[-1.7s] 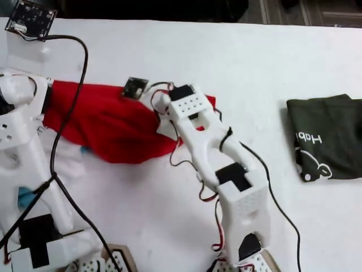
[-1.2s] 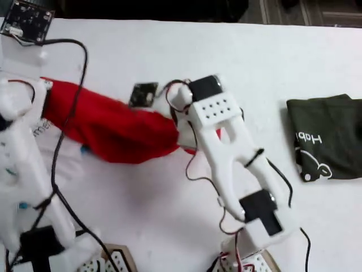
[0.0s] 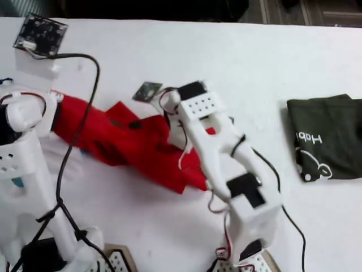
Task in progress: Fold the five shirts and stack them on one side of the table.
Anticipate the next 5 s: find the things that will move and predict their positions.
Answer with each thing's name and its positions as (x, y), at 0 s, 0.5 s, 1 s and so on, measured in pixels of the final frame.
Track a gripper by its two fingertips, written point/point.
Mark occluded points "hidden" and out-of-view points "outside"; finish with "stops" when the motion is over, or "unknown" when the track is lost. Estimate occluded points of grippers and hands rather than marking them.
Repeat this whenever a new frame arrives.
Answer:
red shirt: (137, 142) (134, 137) (130, 132) (127, 128) (126, 127) (125, 126) (126, 125) (130, 122) (130, 122) (129, 123) (130, 117)
left gripper: (59, 102)/(57, 108) (57, 101)/(55, 107) (55, 100)/(53, 105) (53, 99)/(51, 104) (55, 100)/(53, 106) (58, 101)/(55, 107) (59, 101)/(56, 107) (58, 99)/(56, 105) (58, 99)/(56, 104) (58, 99)/(56, 104) (52, 89)/(50, 95)
right gripper: (197, 145)/(209, 133) (189, 131)/(201, 120) (181, 116)/(194, 107) (173, 102)/(187, 94) (176, 104)/(187, 97) (179, 106)/(188, 99) (179, 122)/(187, 113) (173, 159)/(184, 144) (170, 159)/(181, 147) (175, 150)/(179, 146) (207, 109)/(211, 104)

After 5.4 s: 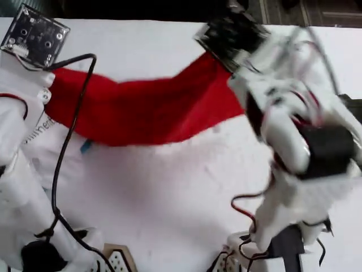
red shirt: (156, 106) (161, 86) (154, 144) (139, 159) (140, 169) (152, 171) (160, 161) (161, 139) (162, 130) (164, 138) (165, 145)
left gripper: (51, 79)/(49, 86) outside outside outside outside (16, 98)/(18, 110) (43, 81)/(45, 93) (65, 44)/(68, 56) (75, 47)/(78, 57) (85, 86)/(89, 92) (95, 124)/(101, 128)
right gripper: (252, 74)/(256, 70) (314, 49)/(320, 39) (341, 112)/(347, 102) (314, 153)/(320, 143) (306, 169)/(314, 159) (297, 154)/(303, 145) (279, 126)/(284, 119) (264, 99)/(269, 94) (259, 97)/(264, 93) (258, 112)/(263, 107) (257, 127)/(262, 122)

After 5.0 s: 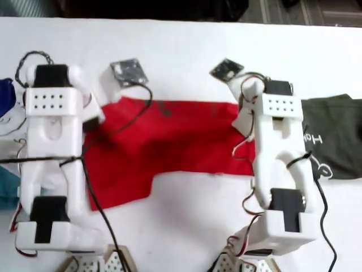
left gripper: (95, 124)/(101, 128) (90, 165)/(101, 176) (88, 172)/(99, 186) (88, 162)/(102, 170) (83, 146)/(93, 144) (87, 133)/(96, 134) (84, 131)/(93, 130) (81, 129)/(89, 127) (44, 126)/(54, 128) (8, 138)/(17, 139) outside
right gripper: (257, 127)/(262, 122) (261, 144)/(270, 137) (260, 146)/(270, 139) (262, 139)/(272, 132) (264, 126)/(274, 119) (238, 124)/(250, 117) (235, 120)/(247, 113) (231, 115)/(244, 109) (230, 116)/(242, 110) (237, 109)/(248, 104) (231, 105)/(243, 99)

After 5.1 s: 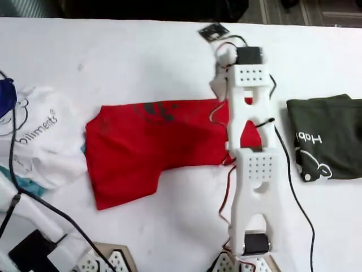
right gripper: (229, 104)/(241, 99) (171, 154)/(180, 144) (127, 213)/(135, 200) (115, 209)/(122, 198) (113, 192)/(117, 187) (120, 160)/(124, 155) (125, 149)/(129, 144) (130, 138)/(134, 133) (132, 130)/(136, 125) (118, 134)/(122, 130) (120, 129)/(124, 125)

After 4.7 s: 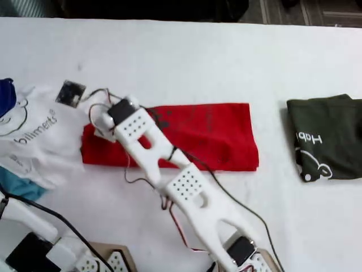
right gripper: (113, 136)/(117, 131) (124, 125)/(128, 120) (134, 124)/(138, 120) (135, 127)/(139, 122) (133, 130)/(137, 126) (135, 121)/(139, 117) (129, 114)/(133, 110) (126, 115)/(130, 110) (133, 122)/(138, 117) (140, 130)/(146, 124) (145, 135)/(151, 127)

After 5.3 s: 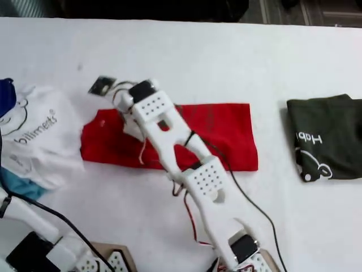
right gripper: (145, 135)/(152, 126) (125, 122)/(134, 114) (126, 114)/(136, 107) (140, 129)/(148, 122) (157, 133)/(166, 125) (194, 135)/(205, 127) (228, 148)/(241, 141) (231, 137)/(243, 130) (237, 120)/(248, 115) (238, 123)/(250, 118) (230, 136)/(245, 132)

